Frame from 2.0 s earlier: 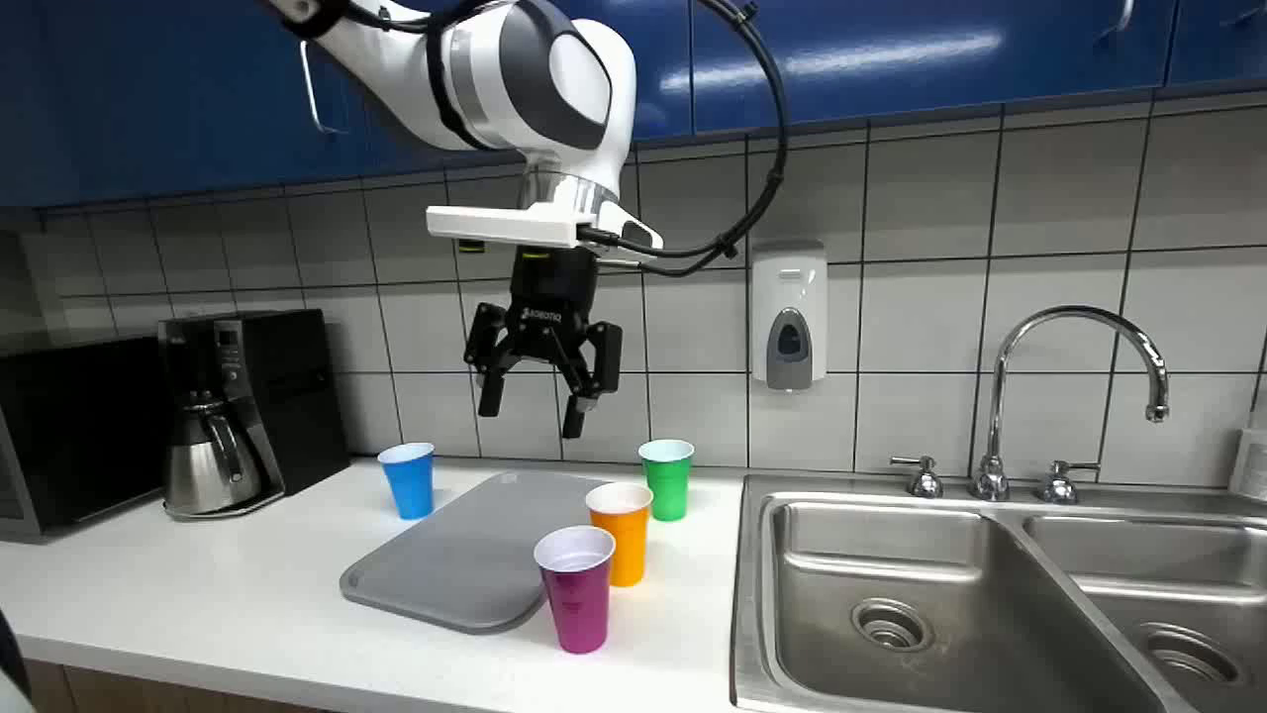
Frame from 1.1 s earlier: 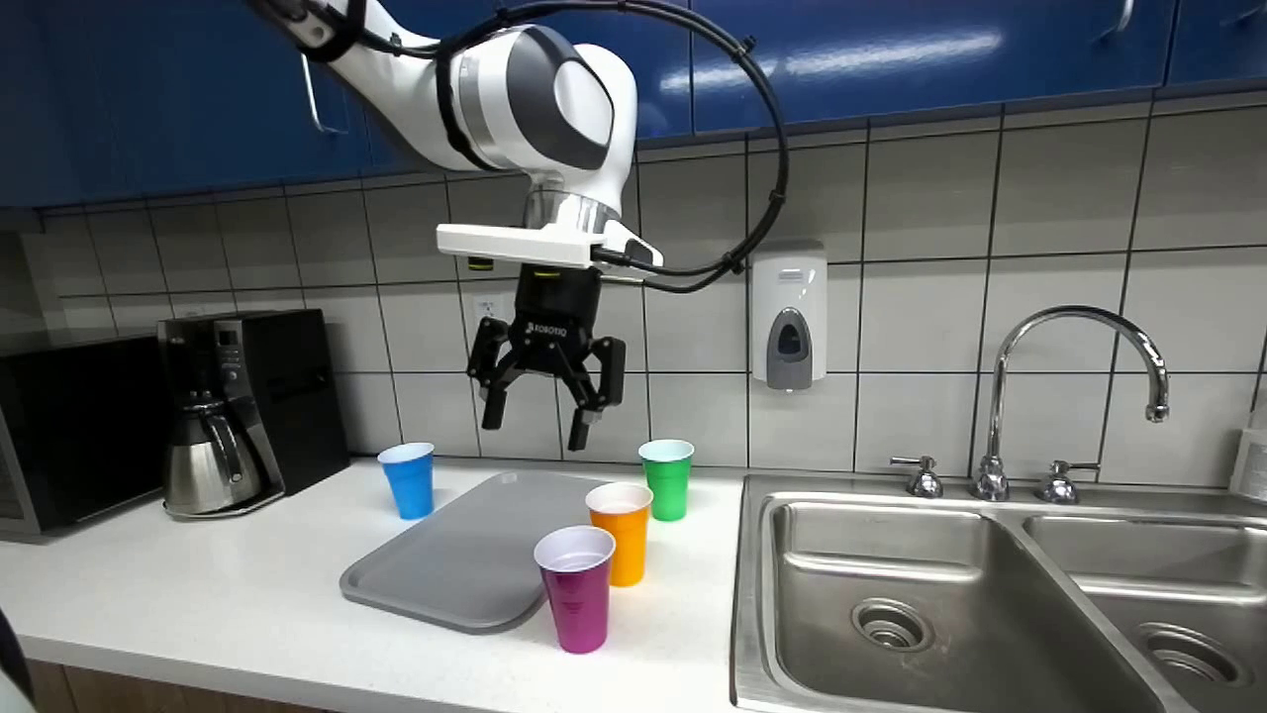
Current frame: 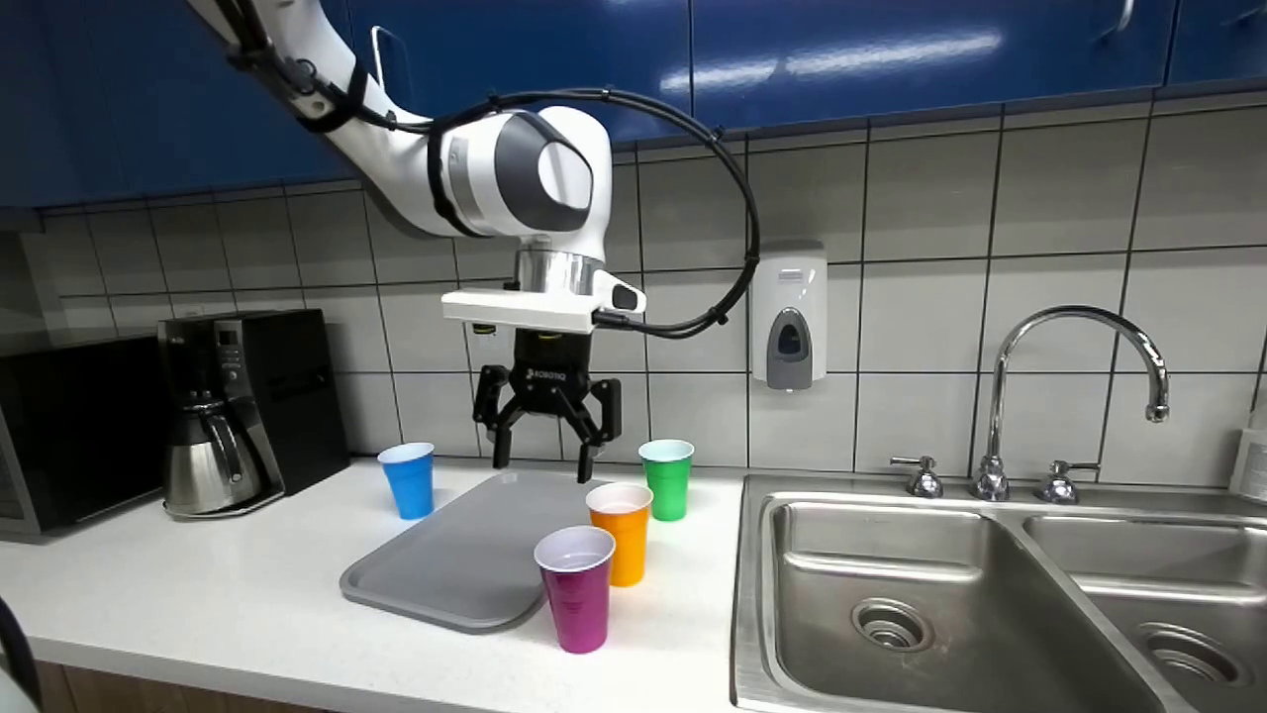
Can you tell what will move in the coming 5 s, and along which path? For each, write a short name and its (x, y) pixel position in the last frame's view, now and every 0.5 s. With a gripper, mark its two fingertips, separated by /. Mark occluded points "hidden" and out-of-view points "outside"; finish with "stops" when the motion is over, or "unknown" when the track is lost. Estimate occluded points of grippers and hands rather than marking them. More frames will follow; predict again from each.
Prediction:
purple plastic cup: (576, 588) (576, 588) (576, 588) (576, 588) (576, 588) (576, 588) (575, 583) (575, 578) (570, 568) (548, 545) (518, 549)
gripper: (584, 482)/(505, 470) (585, 499)/(509, 492) (586, 522)/(512, 518) (580, 538)/(507, 537) (578, 551)/(507, 551) (572, 565)/(509, 564) (552, 572)/(530, 572) (547, 569)/(543, 569) (543, 549)/(539, 549) (521, 528)/(517, 529) (489, 531)/(485, 532)

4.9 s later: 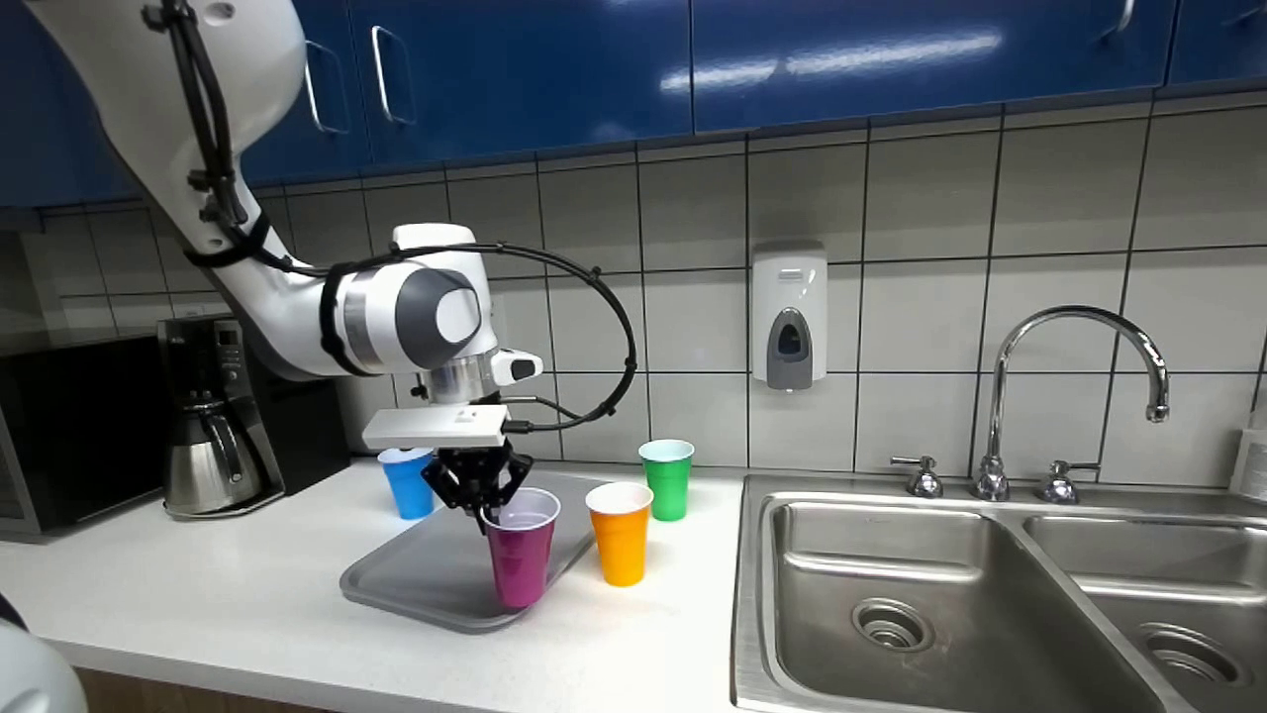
purple plastic cup: (521, 549) (504, 552) (487, 556) stops
gripper: (493, 531)/(489, 531) (468, 533)/(463, 534) (459, 540)/(455, 540) (458, 538)/(454, 539) (463, 538)/(459, 539) (468, 543)/(464, 543) (480, 543)/(454, 547) (495, 528)/(435, 537) (493, 511)/(429, 515) (491, 480)/(429, 482) (504, 458)/(443, 460)

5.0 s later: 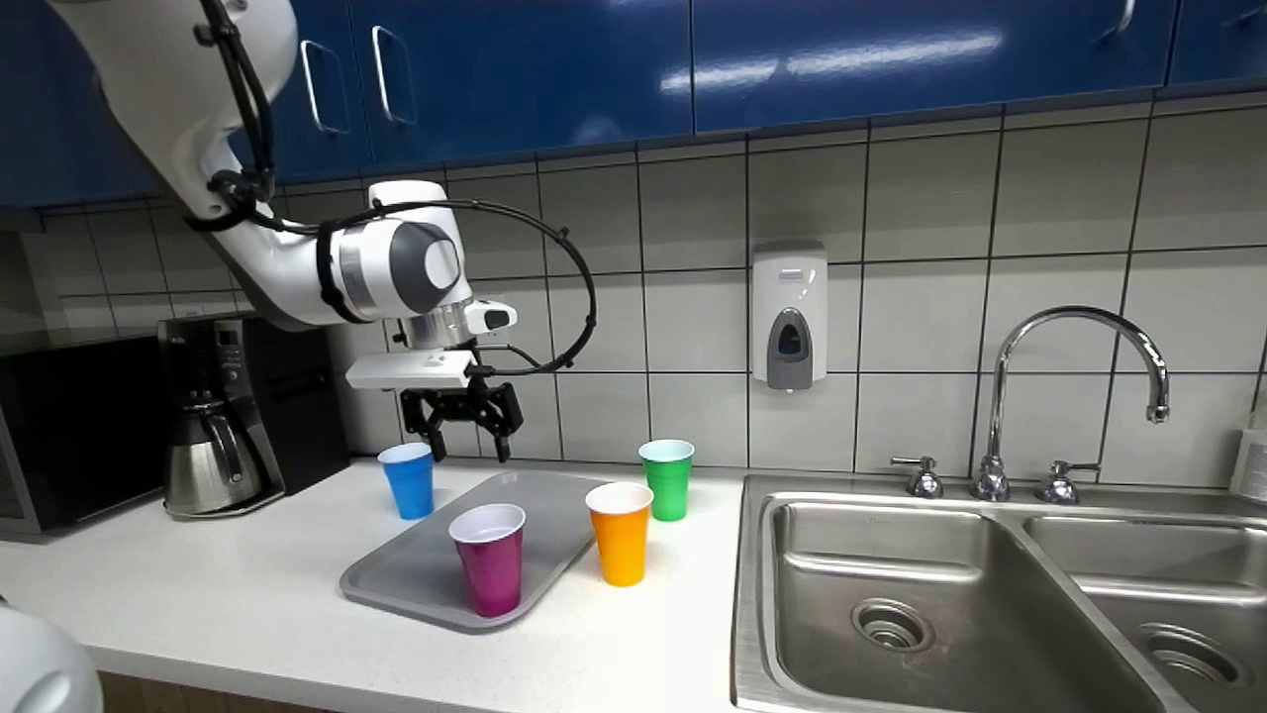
orange plastic cup: (620, 533) (620, 533) (620, 533) (620, 533) (620, 533) (620, 533) (620, 533) (622, 532) (623, 531) (624, 523) (613, 503)
gripper: (504, 458)/(443, 460) (531, 448)/(472, 448) (562, 452)/(504, 451) (593, 464)/(537, 462) (611, 481)/(556, 478) (619, 497)/(564, 495) (622, 509)/(568, 507) (609, 518)/(585, 517) (602, 516)/(600, 516) (603, 508)/(601, 508) (596, 487)/(594, 487)

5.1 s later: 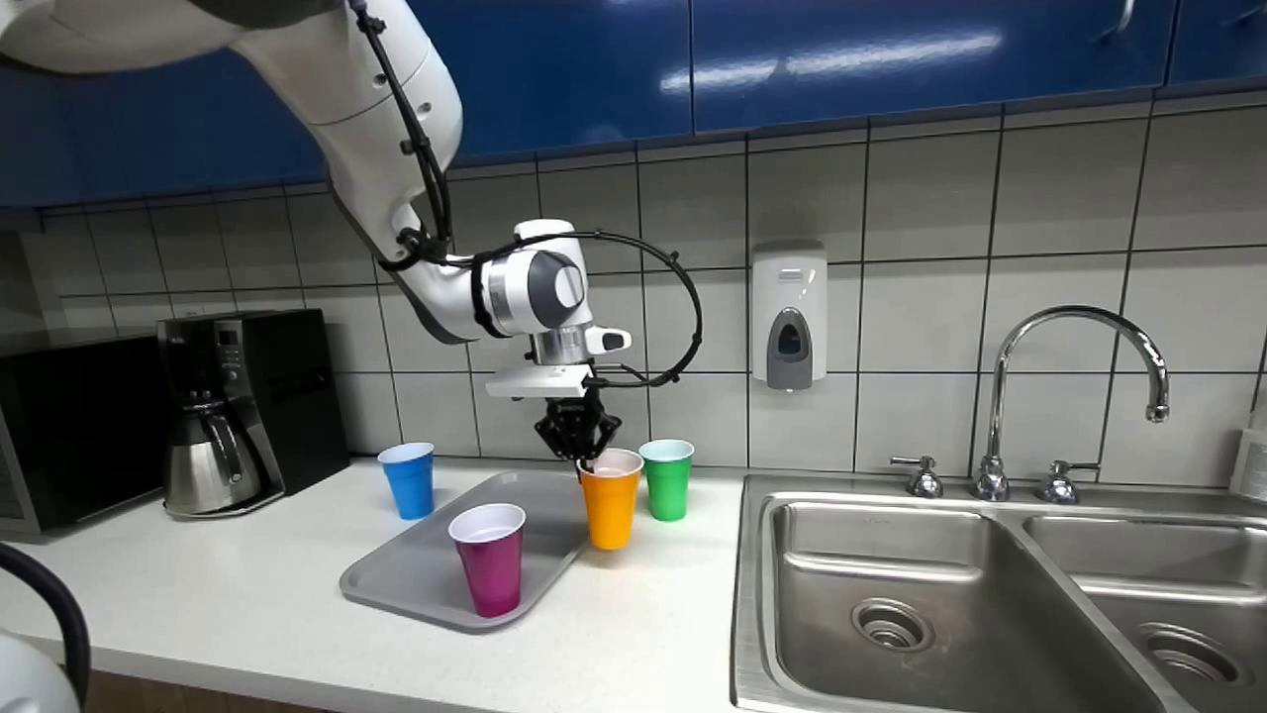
orange plastic cup: (610, 497) (581, 495) (558, 493) (546, 498) (544, 506) (542, 511) stops
gripper: (590, 483)/(587, 483) (558, 479)/(557, 479) (538, 479)/(536, 479) (525, 483)/(523, 483) (522, 492)/(520, 492) (520, 498)/(518, 498) (519, 502)/(517, 502) (532, 502)/(507, 504) (545, 492)/(492, 496) (545, 472)/(491, 476) (560, 446)/(507, 449)

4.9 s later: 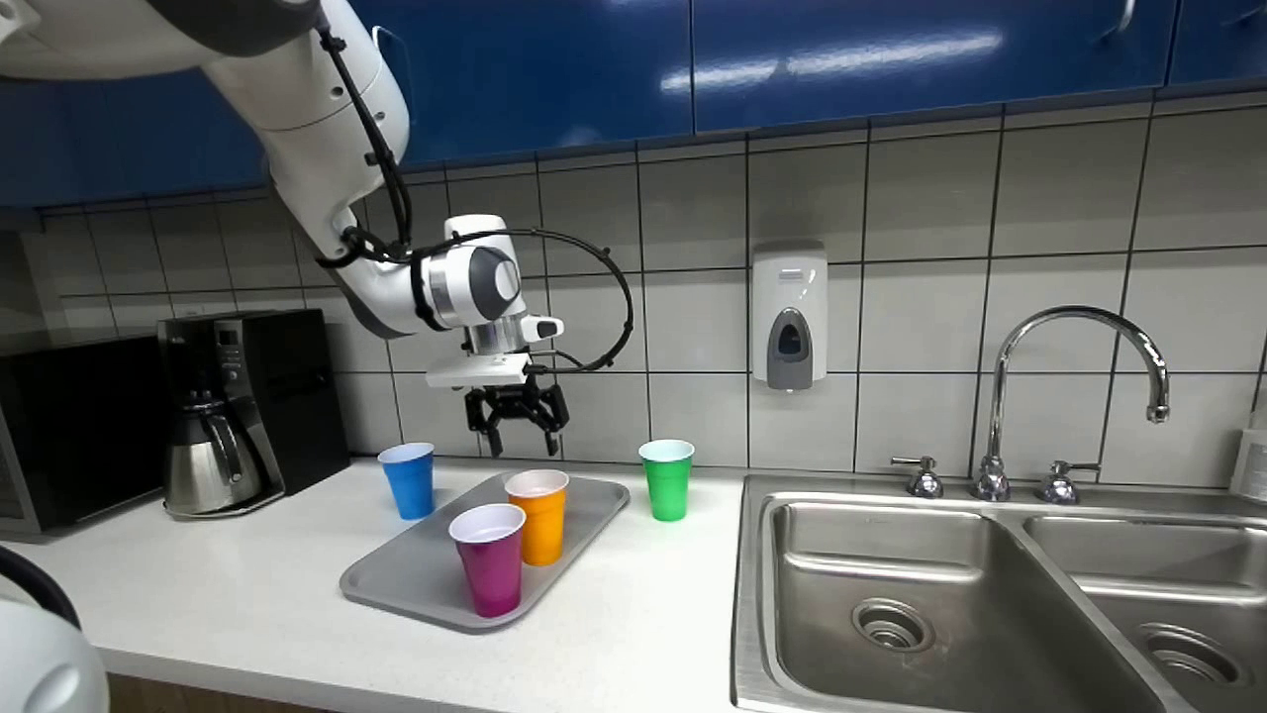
gripper: (553, 453)/(500, 455) (581, 433)/(530, 435) (614, 426)/(564, 428) (636, 429)/(588, 431) (651, 436)/(604, 437) (658, 440)/(612, 441) (663, 446)/(617, 446) (665, 451)/(619, 451) (665, 458)/(620, 458) (660, 465)/(626, 465) (651, 465)/(644, 465)

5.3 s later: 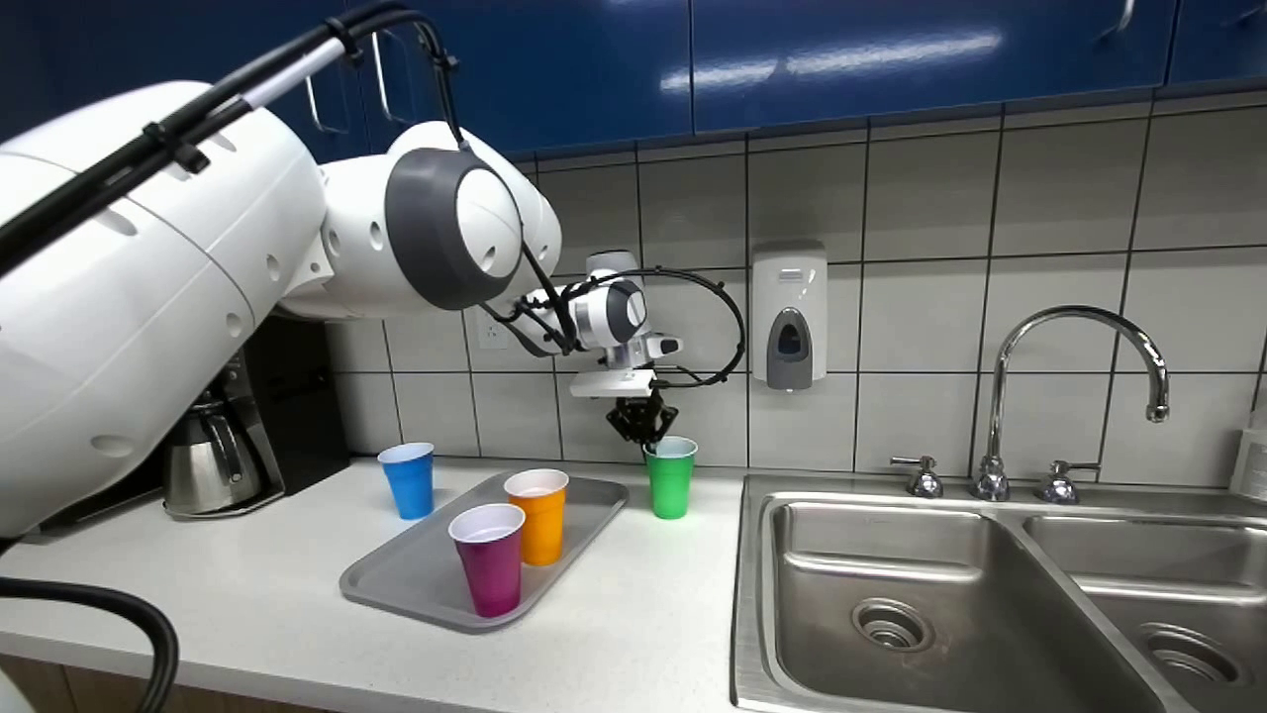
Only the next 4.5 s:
green plastic cup: (669, 475) (670, 468) (658, 450) (641, 444) (615, 454) (595, 466) (583, 474) stops
gripper: (653, 462)/(651, 462) (654, 453)/(652, 453) (642, 434)/(640, 434) (626, 428)/(624, 428) (597, 439)/(596, 440) (572, 452)/(570, 452) (562, 461)/(560, 462) stops

